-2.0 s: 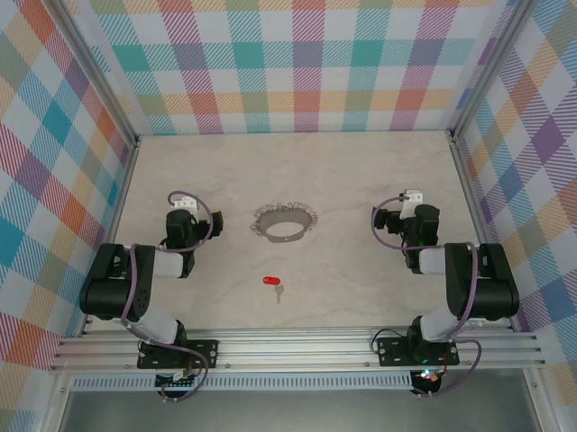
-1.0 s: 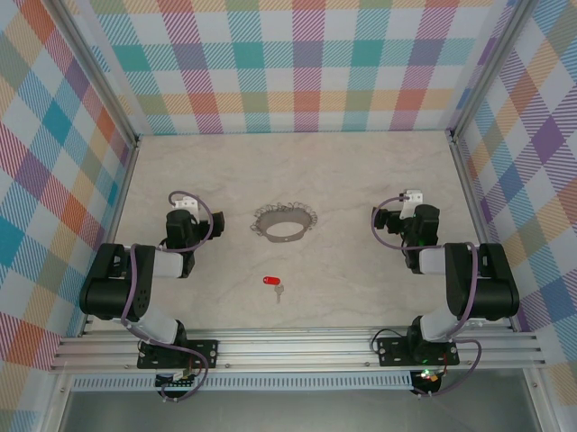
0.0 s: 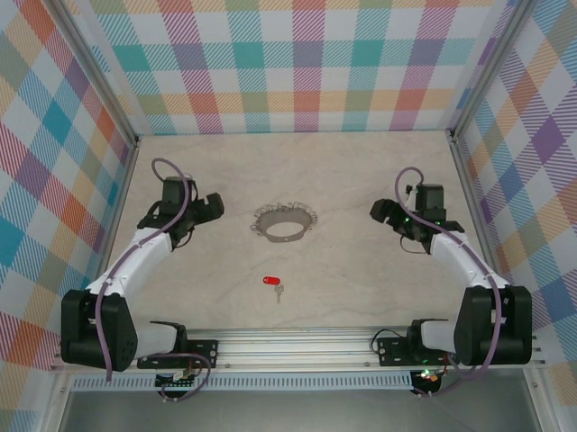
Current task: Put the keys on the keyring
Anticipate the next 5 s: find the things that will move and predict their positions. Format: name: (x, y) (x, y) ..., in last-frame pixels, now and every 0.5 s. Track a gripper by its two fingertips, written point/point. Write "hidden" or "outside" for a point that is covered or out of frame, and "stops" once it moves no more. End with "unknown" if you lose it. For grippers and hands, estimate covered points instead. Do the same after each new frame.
oval metal keyring holder with small rings: (284, 221) (284, 221) (284, 221) (284, 221) (284, 221) (284, 221) (284, 221) (284, 221) (285, 221) (287, 222) (297, 224)
robot's left gripper: (185, 212)/(215, 203) (195, 217)/(224, 208) (211, 217)/(236, 209) (265, 215)/(282, 219) (288, 216)/(297, 223) (296, 227)/(302, 235) (302, 222)/(308, 229) (304, 226)/(309, 233) (306, 227)/(310, 233) (310, 227)/(310, 227) (314, 222)/(314, 223)
robot's right gripper: (374, 210)/(394, 221) (335, 236)/(354, 241) (322, 233)/(339, 237) (327, 239)/(344, 244) (331, 237)/(351, 243) (341, 235)/(360, 244) (340, 235)/(359, 244) (340, 234)/(358, 243) (340, 233)/(358, 242) (339, 232)/(354, 241) (330, 230)/(342, 238)

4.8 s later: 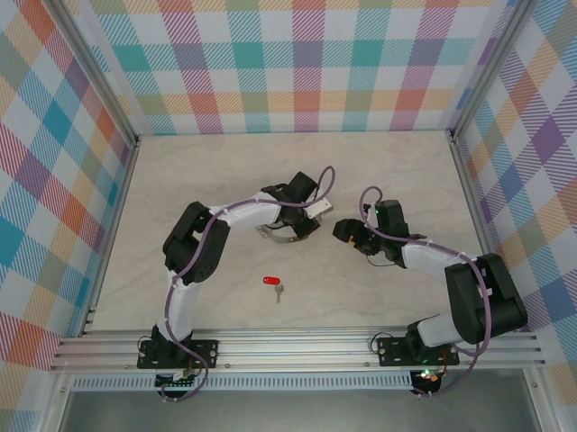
oval metal keyring holder with small rings: (288, 223) (310, 225) (315, 226) (317, 226) (314, 224) (318, 226) (316, 225) (317, 212) (312, 212) stops
robot's left gripper: (312, 227)/(312, 228) (317, 213)/(317, 213) (313, 203)/(313, 204) (314, 206)/(314, 206) (316, 203)/(316, 203) (317, 201)/(317, 202) (315, 198)/(317, 201) (293, 177)/(302, 184) (300, 171)/(306, 174) (305, 175)/(310, 177) (309, 180)/(314, 182)
robot's right gripper: (334, 231)/(347, 239) (329, 222)/(337, 227) (332, 202)/(336, 204) (324, 197)/(328, 198) (320, 199)/(323, 199) (321, 199)/(322, 199) (321, 199)/(321, 199) (322, 190)/(322, 190) (320, 187)/(320, 187) stops

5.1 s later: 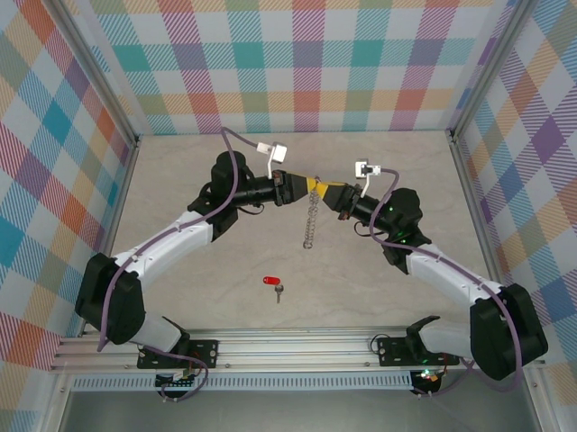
oval metal keyring holder with small rings: (312, 213) (316, 208) (317, 213) (312, 224) (318, 224) (319, 222) (314, 218) (322, 210) (322, 204) (314, 209) (323, 215)
robot's left gripper: (311, 181)/(315, 183) (314, 183)/(314, 183) (314, 186)/(314, 186) (313, 196)/(314, 196) (315, 200)/(315, 200) (317, 198)/(317, 198) (309, 187)/(313, 194) (310, 182)/(313, 186) (320, 180)/(323, 183) (322, 179)/(323, 180) (321, 187)/(321, 187)
robot's right gripper: (317, 186)/(317, 186) (317, 185)/(317, 185) (325, 185)/(332, 181) (321, 198)/(326, 194) (319, 200)/(321, 197) (319, 197)/(319, 197) (324, 196)/(324, 196) (331, 188)/(332, 188) (330, 179)/(331, 179) (327, 178)/(327, 177) (325, 184)/(330, 179)

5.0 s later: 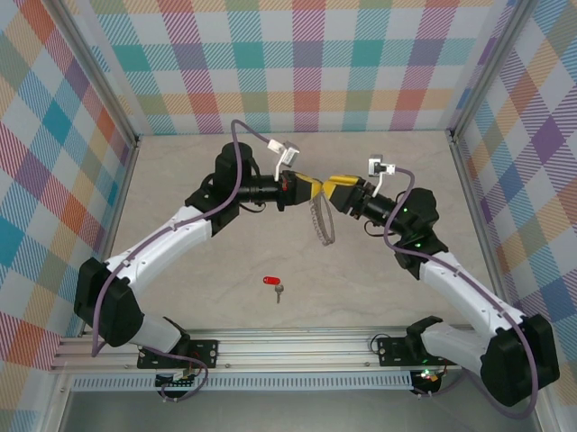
oval metal keyring holder with small rings: (323, 215) (315, 228) (315, 227) (318, 228) (315, 223) (322, 202) (320, 198) (318, 195) (316, 199) (318, 195) (318, 201)
robot's left gripper: (321, 188)/(321, 188) (316, 196)/(316, 196) (316, 203)/(316, 203) (318, 202)/(318, 203) (311, 184)/(315, 191) (305, 169)/(310, 174) (311, 160)/(314, 163) (312, 161)/(315, 163) (316, 164)/(318, 166) (319, 165)/(319, 165) (320, 171)/(320, 171)
robot's right gripper: (325, 184)/(330, 179) (327, 196)/(332, 189) (320, 205)/(322, 201) (319, 203)/(320, 203) (322, 190)/(322, 190) (332, 176)/(332, 176) (328, 170)/(328, 170) (323, 169)/(324, 169) (323, 167)/(323, 167) (321, 166)/(322, 165) (334, 165)/(339, 160)

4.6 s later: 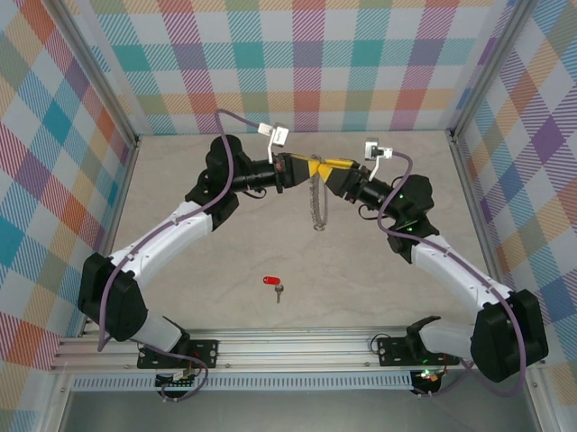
oval metal keyring holder with small rings: (318, 194) (318, 203) (318, 212) (318, 219) (320, 217) (327, 209) (322, 207) (325, 197) (325, 193) stops
robot's left gripper: (319, 165)/(320, 165) (320, 174)/(320, 174) (321, 187)/(321, 187) (323, 188)/(323, 188) (324, 187)/(324, 187) (324, 185)/(324, 186) (312, 171)/(315, 176) (312, 163)/(315, 166) (318, 159)/(320, 161) (323, 163)/(324, 165) (325, 164)/(325, 165)
robot's right gripper: (321, 166)/(324, 162) (332, 169)/(337, 164) (328, 184)/(330, 179) (326, 184)/(327, 182) (326, 184)/(327, 183) (327, 183)/(327, 183) (332, 175)/(332, 175) (337, 163)/(337, 163) (333, 162)/(333, 162) stops

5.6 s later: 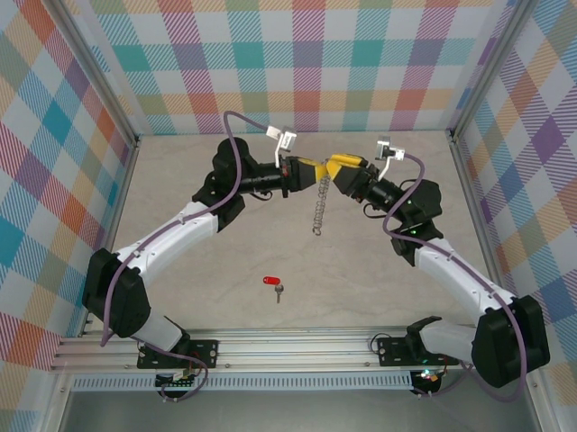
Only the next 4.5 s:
oval metal keyring holder with small rings: (321, 198) (298, 185) (277, 184) (258, 185) (243, 184) stops
key with red tag: (275, 286) (275, 286) (275, 286) (275, 286) (275, 286) (275, 286) (275, 286) (277, 285) (280, 283) (287, 280)
robot's left gripper: (326, 170)/(326, 170) (296, 159)/(296, 160) (263, 156)/(263, 157) (242, 155)/(243, 156) (232, 156)/(232, 156) stops
robot's right gripper: (329, 163)/(332, 157) (335, 198)/(342, 197) (302, 257)/(314, 258) (272, 278)/(286, 275) (272, 283)/(284, 280) (271, 283)/(280, 280) (275, 283)/(281, 281) (278, 282)/(279, 282) (281, 274)/(281, 273) (288, 276)/(288, 276)

